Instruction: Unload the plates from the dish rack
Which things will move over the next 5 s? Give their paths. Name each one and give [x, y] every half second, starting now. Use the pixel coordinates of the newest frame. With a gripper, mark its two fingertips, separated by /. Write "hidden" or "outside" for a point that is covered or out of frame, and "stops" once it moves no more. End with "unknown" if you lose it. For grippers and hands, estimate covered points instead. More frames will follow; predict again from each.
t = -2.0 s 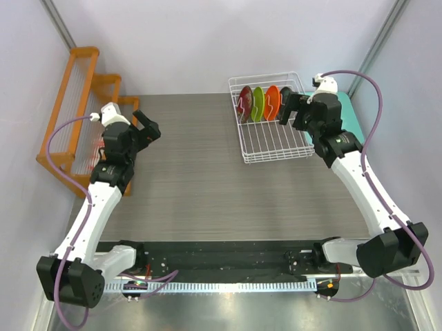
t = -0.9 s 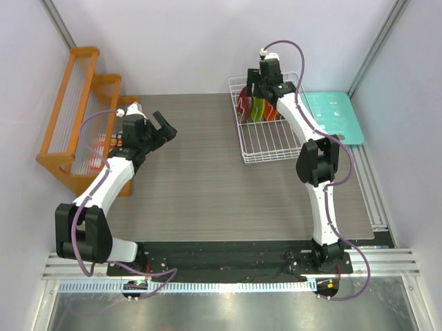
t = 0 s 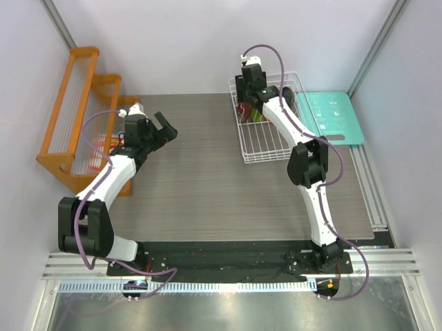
red floral plate: [244, 104] hidden hidden hidden hidden [217, 125] [201, 139] [201, 140] [184, 157] [180, 162] [178, 166]
robot's left gripper: [158, 142]/[176, 131] [158, 143]/[176, 132] [156, 144]/[174, 133] [154, 145]/[173, 134] [161, 142]/[179, 131] [172, 148]/[186, 138] [182, 144]/[187, 140] [188, 140]/[188, 140] [169, 157]/[170, 157] [167, 162]/[168, 162] [162, 167]/[166, 164]
robot's right gripper: [243, 96]/[258, 94] [244, 100]/[256, 98] [246, 99]/[249, 99] [247, 95]/[250, 95] [249, 87]/[253, 86] [225, 133]/[227, 133] [207, 134]/[209, 134] [206, 132]/[214, 135] [236, 109]/[249, 112] [245, 103]/[260, 105] [252, 105]/[267, 106]

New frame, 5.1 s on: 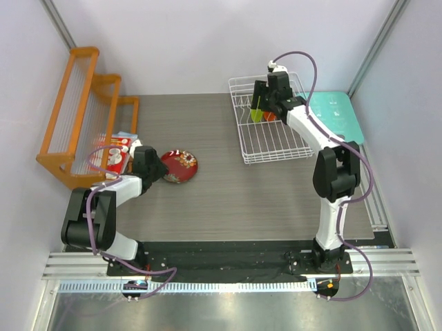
lime green plate: [258, 104] [258, 104] [258, 104] [258, 104] [260, 99] [258, 97] [244, 115] [251, 109] [245, 114] [240, 120] [208, 138]
robot's left gripper: [161, 171]/[166, 166] [155, 174]/[169, 164] [156, 154]/[173, 142] [173, 148]/[189, 138] [190, 134]/[204, 125] [224, 114]/[231, 105] [234, 115]/[237, 107] [232, 121]/[235, 114] [234, 116]/[234, 115] [229, 122]/[229, 121] [187, 138]/[188, 138]
robot's right gripper: [252, 104]/[268, 105] [254, 98]/[270, 98] [260, 103]/[266, 103] [263, 102]/[265, 102] [268, 91]/[270, 91] [266, 96]/[268, 96] [251, 116]/[253, 116] [258, 111]/[259, 112] [253, 116]/[254, 117] [249, 115]/[258, 120] [265, 98]/[280, 102]

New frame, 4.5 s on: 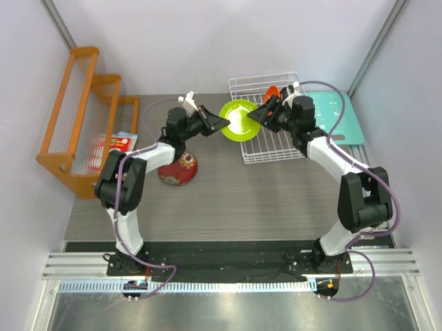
lime green plate: [240, 120] [208, 138] [177, 156] [176, 162] [178, 166] stops
orange plate: [272, 103] [272, 103] [272, 103] [272, 103] [272, 103] [272, 103] [272, 103] [278, 97] [269, 103] [248, 115] [240, 117]
robot's left gripper: [229, 122]/[229, 121] [187, 138]/[188, 138] [167, 158]/[168, 158] [161, 167]/[171, 160] [154, 173]/[173, 162] [160, 158]/[179, 148] [162, 147]/[182, 138] [168, 142]/[188, 134] [200, 124]/[216, 118] [224, 119]/[233, 112] [229, 118]/[231, 116]
robot's right gripper: [249, 115]/[258, 120] [265, 98]/[280, 102] [265, 105]/[279, 109] [268, 103]/[283, 107] [272, 100]/[287, 103] [273, 100]/[284, 100] [278, 100]/[280, 100] [285, 90]/[287, 90] [282, 98]/[284, 98] [259, 116]/[260, 117] [251, 118]/[252, 119]

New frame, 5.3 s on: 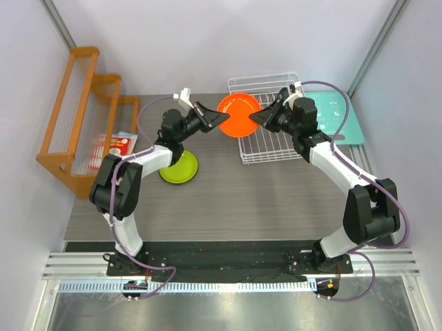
orange plate: [239, 114] [221, 130] [193, 148] [182, 158] [181, 163] stops
robot's left gripper: [229, 116]/[229, 115] [213, 129]/[213, 129] [178, 144]/[178, 144] [168, 158]/[169, 157] [160, 167]/[171, 161] [161, 156]/[179, 147] [196, 133]/[209, 131] [214, 127]/[226, 124] [220, 115]/[232, 110] [221, 114]/[234, 107] [227, 111]/[241, 106]
robot's right gripper: [251, 117]/[252, 117] [261, 109]/[274, 114] [266, 111]/[280, 115] [266, 112]/[280, 116] [270, 107]/[285, 111] [283, 97]/[299, 101] [286, 92]/[297, 93] [289, 96]/[295, 96] [289, 96]/[293, 96] [292, 99]/[295, 100] [297, 93]/[300, 94]

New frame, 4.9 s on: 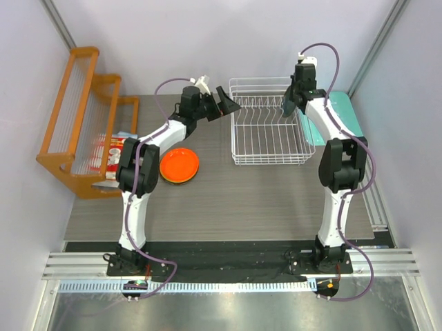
dark teal plate: [290, 100] [290, 97] [273, 113] [261, 116] [251, 119] [227, 123] [192, 133] [183, 153] [179, 160] stops
robot's left gripper: [226, 112]/[240, 107] [230, 112]/[243, 107] [233, 119]/[245, 113] [237, 121]/[246, 115] [241, 114]/[241, 114] [230, 121]/[231, 120] [180, 128]/[180, 128] [171, 153]/[172, 152] [169, 158]/[170, 157] [166, 161]/[174, 155] [157, 160]/[173, 149]
robot's right gripper: [295, 94]/[299, 94] [304, 83]/[307, 83] [284, 109]/[287, 110] [266, 115]/[268, 117] [263, 116]/[264, 118] [254, 117]/[261, 123] [259, 111]/[268, 116] [260, 114]/[269, 119] [259, 118]/[269, 123] [259, 121]/[269, 125] [263, 124]/[275, 128]

